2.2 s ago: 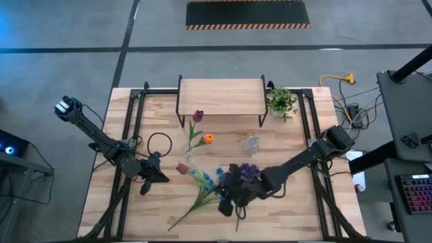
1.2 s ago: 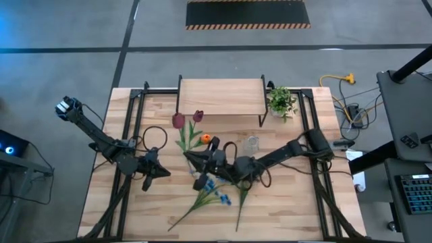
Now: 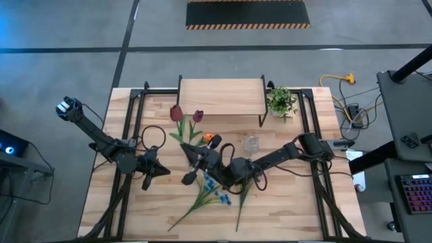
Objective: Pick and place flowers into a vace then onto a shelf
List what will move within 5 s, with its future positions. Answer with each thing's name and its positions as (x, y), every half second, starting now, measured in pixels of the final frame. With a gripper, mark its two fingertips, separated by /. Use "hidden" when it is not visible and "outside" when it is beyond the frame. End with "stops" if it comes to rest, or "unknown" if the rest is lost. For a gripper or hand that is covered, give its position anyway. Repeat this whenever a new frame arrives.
dark red tulip: (181, 134) (186, 144) (204, 175) (206, 189) (198, 185) (189, 181) stops
robot's left gripper: (169, 173)/(169, 173) (169, 173)/(169, 173) (169, 173)/(169, 173) (171, 174)/(171, 174) (170, 174)/(170, 174) (166, 174)/(166, 174) (162, 176)/(162, 176) (169, 174)/(169, 174) (178, 183)/(178, 183) (192, 188)/(192, 188) (196, 191)/(196, 191)
robot's right gripper: (181, 143)/(181, 143) (185, 146)/(185, 146) (212, 185)/(212, 185) (196, 214)/(196, 214) (208, 204)/(208, 204) (196, 190)/(196, 190) (192, 183)/(193, 181) (195, 187)/(197, 183) (205, 190)/(206, 187) (210, 195)/(210, 192) (216, 204)/(217, 200)

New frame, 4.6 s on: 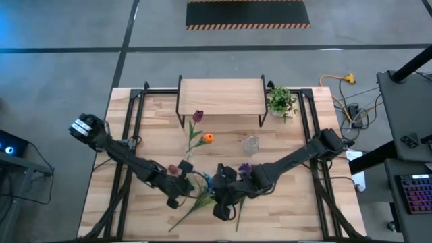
dark red tulip: (190, 182) (189, 182) (189, 182) (185, 180) (175, 178) (166, 175) (164, 176) (164, 177) (167, 179) stops
robot's left gripper: (194, 189)/(194, 189) (197, 191)/(196, 192) (198, 186)/(196, 191) (193, 185)/(193, 187) (176, 179)/(175, 180) (171, 177)/(167, 180) (172, 175)/(171, 182) (166, 177)/(171, 181) (171, 185)/(177, 187) stops
robot's right gripper: (211, 198)/(211, 195) (217, 205)/(219, 202) (219, 207)/(220, 203) (219, 207)/(220, 204) (219, 207)/(220, 204) (220, 206)/(220, 204) (220, 206)/(220, 204) (232, 200)/(232, 198) (243, 177)/(243, 174) (261, 163)/(260, 160) (271, 161)/(271, 158)

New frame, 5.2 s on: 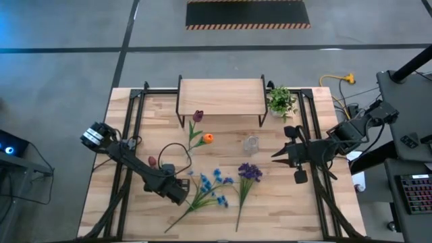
dark red tulip: (168, 180) (178, 174) (180, 167) (174, 153) (168, 140) (170, 127) (171, 120) (174, 122) (176, 121) (179, 122) (185, 125)
blue flower bunch: (201, 197) (179, 208) stops
robot's left gripper: (169, 186)/(175, 186) (171, 184)/(172, 184) (177, 177)/(177, 177) (169, 168)/(169, 168) (169, 151)/(169, 151) (173, 138)/(173, 138) (172, 123)/(172, 123) (180, 130)/(180, 130) (179, 126)/(179, 126) (178, 124)/(178, 124) (183, 129)/(184, 129)
robot's right gripper: (272, 161)/(271, 158) (268, 163)/(268, 160) (265, 165)/(265, 163) stops

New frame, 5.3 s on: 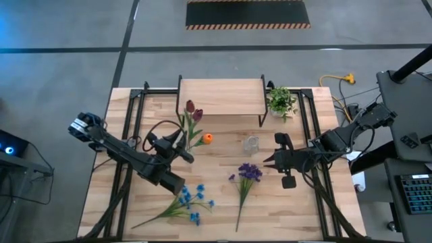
dark red tulip: (189, 127) (187, 131) (185, 136) stops
robot's left gripper: (182, 128)/(186, 130) (181, 136)/(186, 140) (182, 158)/(185, 162) (172, 198)/(173, 203) (170, 207)/(172, 213) (178, 170)/(182, 174) (177, 162)/(184, 168) (178, 152)/(188, 160) (180, 149)/(190, 155) (180, 146)/(191, 152) (185, 147)/(195, 153)

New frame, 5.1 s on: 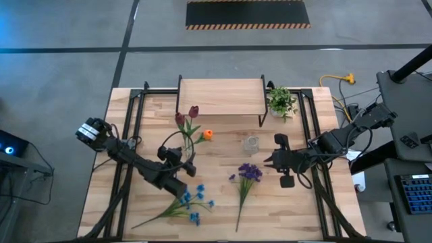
dark red tulip: (184, 134) (184, 134) (184, 134) (184, 134) (185, 125) (186, 106) (187, 83) (194, 69) (200, 58) (202, 59) (203, 59)
purple tulip: (191, 130) (191, 130) (190, 129) (190, 128) (192, 119) (196, 102) (201, 82) (202, 68) (204, 57) (209, 58) (208, 59)
orange tulip: (200, 140) (200, 140) (200, 139) (201, 138) (203, 132) (204, 119) (204, 104) (209, 90) (214, 80) stops
slim clear glass vase: (188, 152) (188, 152) (188, 151) (189, 150) (189, 142) (191, 126) (193, 108) (199, 98) (203, 90) stops
robot's left gripper: (185, 146)/(195, 153) (186, 146)/(194, 151) (187, 146)/(193, 150) (187, 145)/(193, 149) (189, 137)/(196, 141) (188, 117)/(195, 121) (193, 101)/(200, 105) (196, 86)/(203, 89) (201, 79)/(208, 83) stops

